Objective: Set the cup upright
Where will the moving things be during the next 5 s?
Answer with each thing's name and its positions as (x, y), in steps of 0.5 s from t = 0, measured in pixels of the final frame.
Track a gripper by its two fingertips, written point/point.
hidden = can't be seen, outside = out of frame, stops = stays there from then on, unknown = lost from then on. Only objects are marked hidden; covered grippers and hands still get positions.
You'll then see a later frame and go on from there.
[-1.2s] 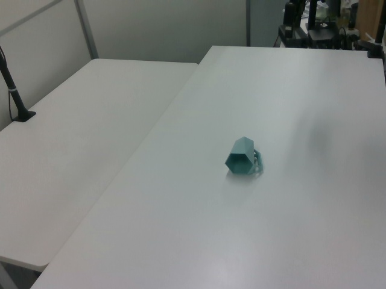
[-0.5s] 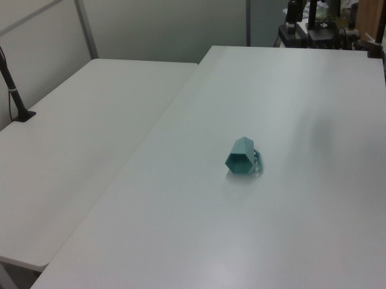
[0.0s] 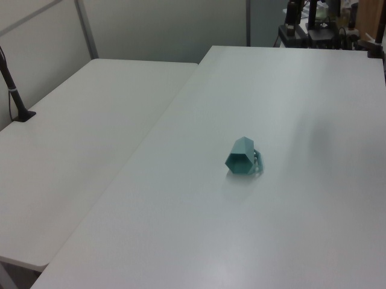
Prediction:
teal hexagonal cup: (243, 157) (243, 157) (243, 157) (243, 157) (243, 157) (243, 157) (243, 157) (243, 157) (243, 156) (240, 150) (234, 135)
gripper: (297, 23)/(291, 34) (279, 36)/(272, 51) (256, 66)/(246, 88) (249, 103)/(241, 132) (244, 124)/(238, 154) (241, 146)/(237, 176) (238, 143)/(234, 172) (239, 145)/(237, 164) (237, 145)/(237, 149) (237, 142)/(236, 146) (235, 122)/(235, 125)

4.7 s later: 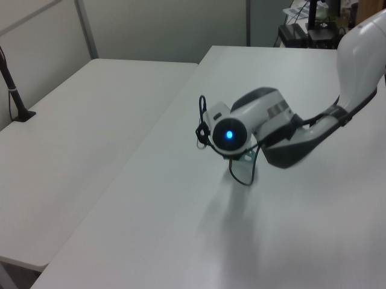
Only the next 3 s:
teal hexagonal cup: (238, 145) (231, 127) (253, 92) (266, 104) (268, 115) (269, 119) (270, 120)
gripper: (235, 134)/(235, 137) (233, 115)/(232, 117) (259, 83)/(257, 85) (272, 95)/(270, 96) (274, 107)/(273, 108) (275, 109)/(270, 113) (283, 71)/(270, 81)

